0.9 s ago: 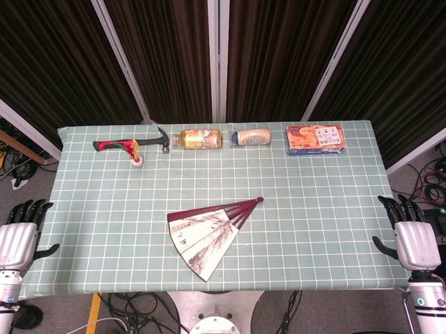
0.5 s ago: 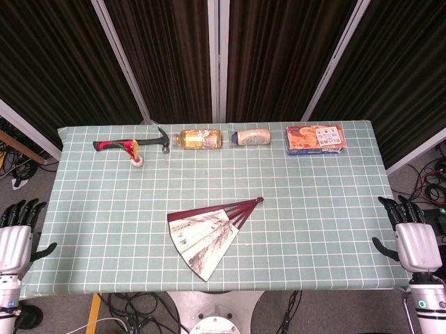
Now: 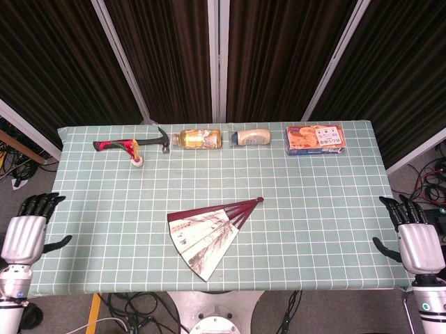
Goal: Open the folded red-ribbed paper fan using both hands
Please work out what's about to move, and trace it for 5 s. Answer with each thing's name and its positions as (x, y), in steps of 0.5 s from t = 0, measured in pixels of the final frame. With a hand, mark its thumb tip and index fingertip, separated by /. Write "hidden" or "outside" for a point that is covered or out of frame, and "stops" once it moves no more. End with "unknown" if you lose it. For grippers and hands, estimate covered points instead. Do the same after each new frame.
red-ribbed paper folding fan: (208, 235) (208, 235) (208, 235) (208, 235) (208, 235) (207, 235) (206, 236) (206, 231) (192, 217) (194, 202) (194, 188)
left hand: (72, 237)/(66, 198) (137, 216)/(141, 192) (178, 211)/(186, 194) (197, 214)/(205, 200) (208, 215)/(213, 202) (212, 216)/(217, 206) (213, 216)/(217, 207) (213, 211)/(215, 203) (203, 202)/(204, 193) (196, 195)/(193, 188) (191, 189)/(186, 184)
right hand: (374, 238)/(379, 197) (373, 236)/(378, 195) (372, 235)/(377, 194) (375, 235)/(380, 194) (379, 235)/(386, 194) (382, 236)/(390, 194) (383, 234)/(392, 193) (380, 231)/(390, 190) (360, 220)/(360, 189) (316, 213)/(311, 186) (281, 198)/(275, 173)

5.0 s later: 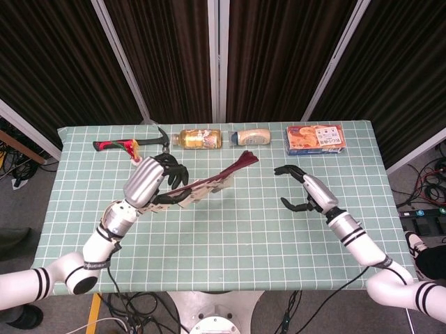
red-ribbed paper folding fan: (194, 188) (198, 196) (199, 196) (206, 195) (207, 191) (209, 185) (213, 181) (212, 180) (215, 186) (228, 192) (233, 199)
left hand: (191, 189)/(186, 184) (194, 196)/(188, 191) (190, 198)/(185, 192) (193, 203)/(187, 199) (186, 201)/(180, 197) (178, 200)/(174, 196) (169, 204)/(176, 189) (169, 207)/(176, 197) (169, 211)/(176, 203) (168, 212)/(179, 199) (157, 216)/(174, 187)
right hand: (281, 198)/(275, 173) (245, 189)/(237, 165) (236, 187)/(226, 170) (238, 189)/(227, 179) (251, 174)/(244, 168) (274, 161)/(268, 159) (287, 170)/(281, 164) (288, 177)/(283, 170) (288, 189)/(283, 182) (292, 197)/(287, 188) (298, 214)/(286, 184)

